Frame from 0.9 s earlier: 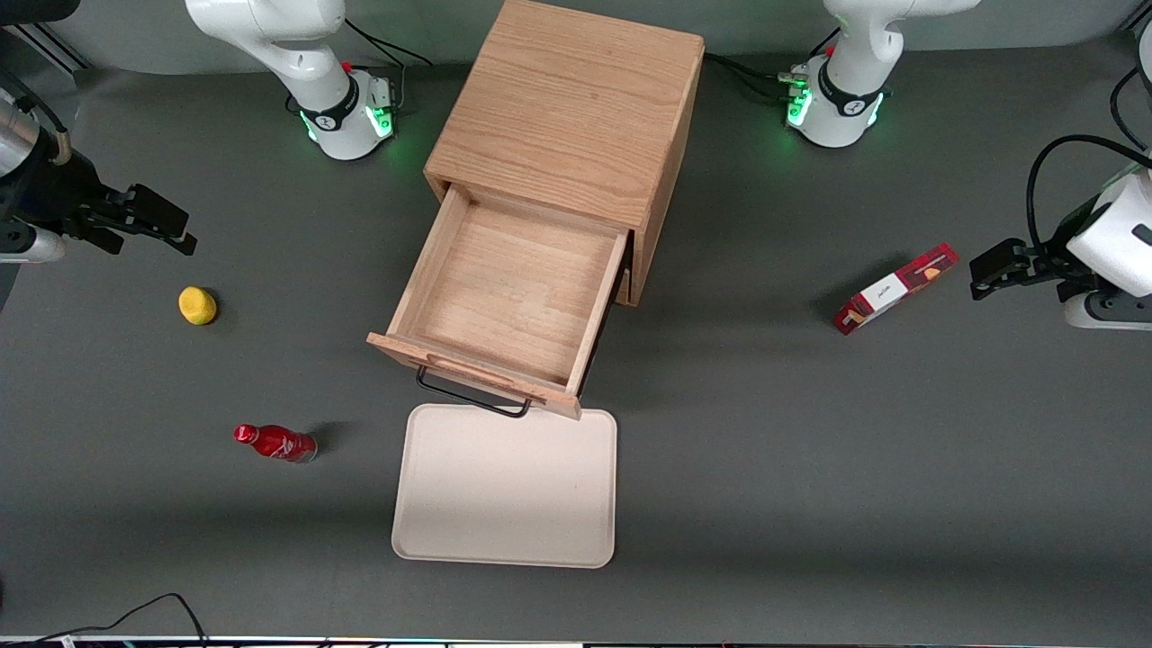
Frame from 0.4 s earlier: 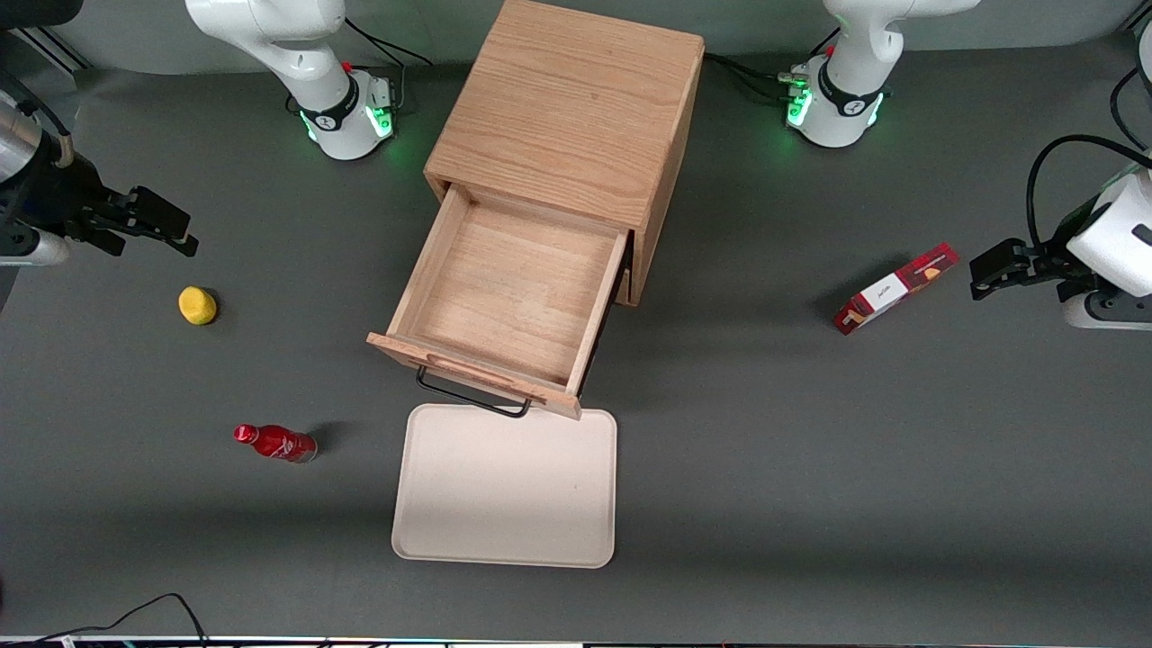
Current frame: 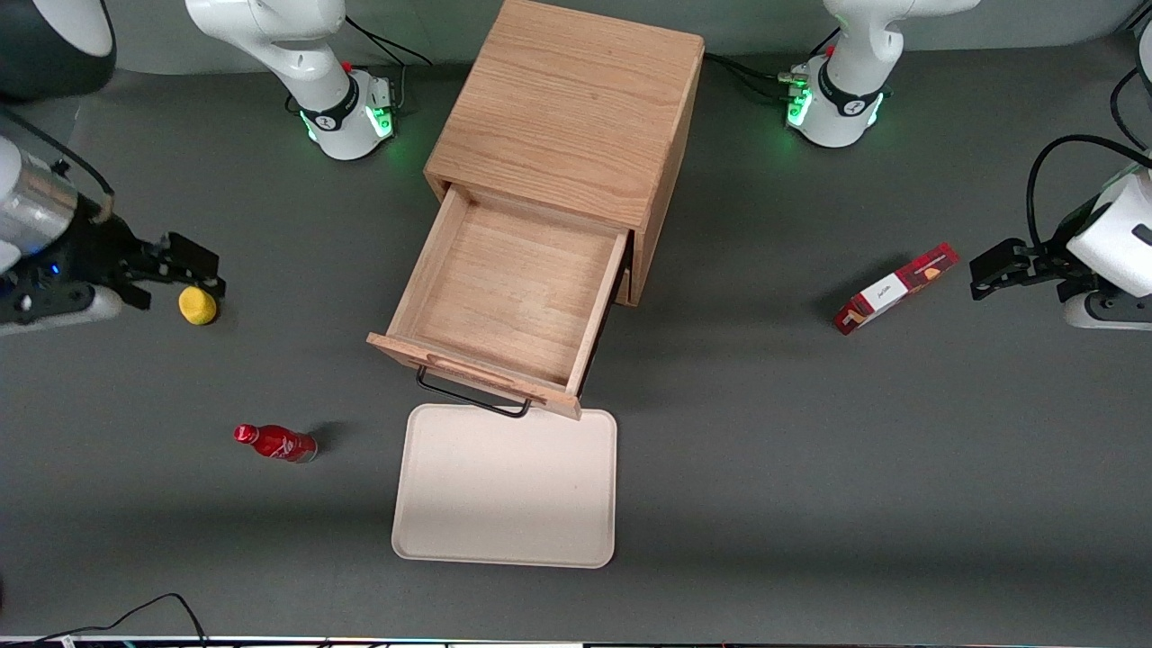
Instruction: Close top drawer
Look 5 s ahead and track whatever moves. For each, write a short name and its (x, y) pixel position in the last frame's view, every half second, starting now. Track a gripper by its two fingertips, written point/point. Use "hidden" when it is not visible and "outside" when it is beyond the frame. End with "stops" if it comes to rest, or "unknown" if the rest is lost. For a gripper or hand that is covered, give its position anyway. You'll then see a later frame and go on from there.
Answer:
wooden top drawer: (509, 295) (509, 295) (509, 295) (509, 295) (509, 295) (509, 295) (511, 293) (513, 285) (519, 268) (528, 243) (536, 220)
gripper: (153, 302)/(222, 291) (243, 403)/(306, 371) (323, 453)/(373, 399) (414, 448)/(451, 394) (425, 447)/(459, 394) (432, 445)/(465, 393) (436, 441)/(468, 390) (439, 438)/(471, 388) (454, 419)/(483, 369) (468, 385)/(496, 334) (473, 368)/(500, 317)

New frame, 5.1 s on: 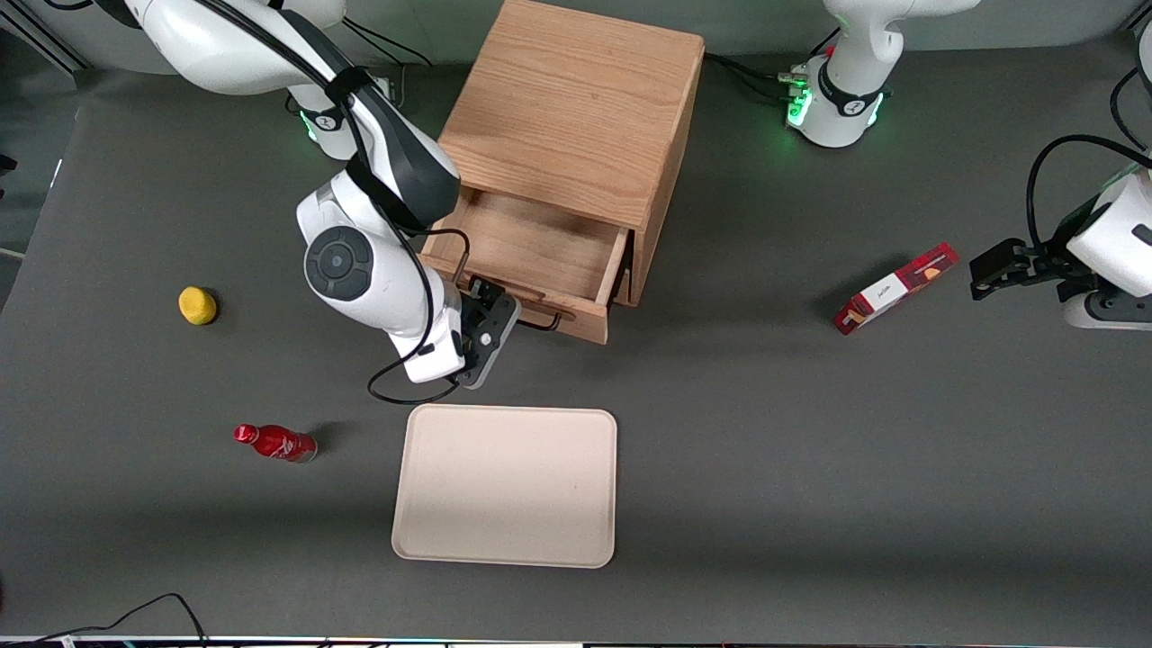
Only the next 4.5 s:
wooden top drawer: (536, 218) (545, 195) (554, 169) (559, 154) stops
gripper: (473, 365)/(500, 315) (480, 340)/(506, 290) (491, 319)/(515, 269) (509, 293)/(532, 243) (506, 288)/(530, 238) (504, 284)/(528, 234) (505, 264)/(533, 211) (475, 262)/(509, 206) (298, 288)/(355, 247) (124, 261)/(192, 253)

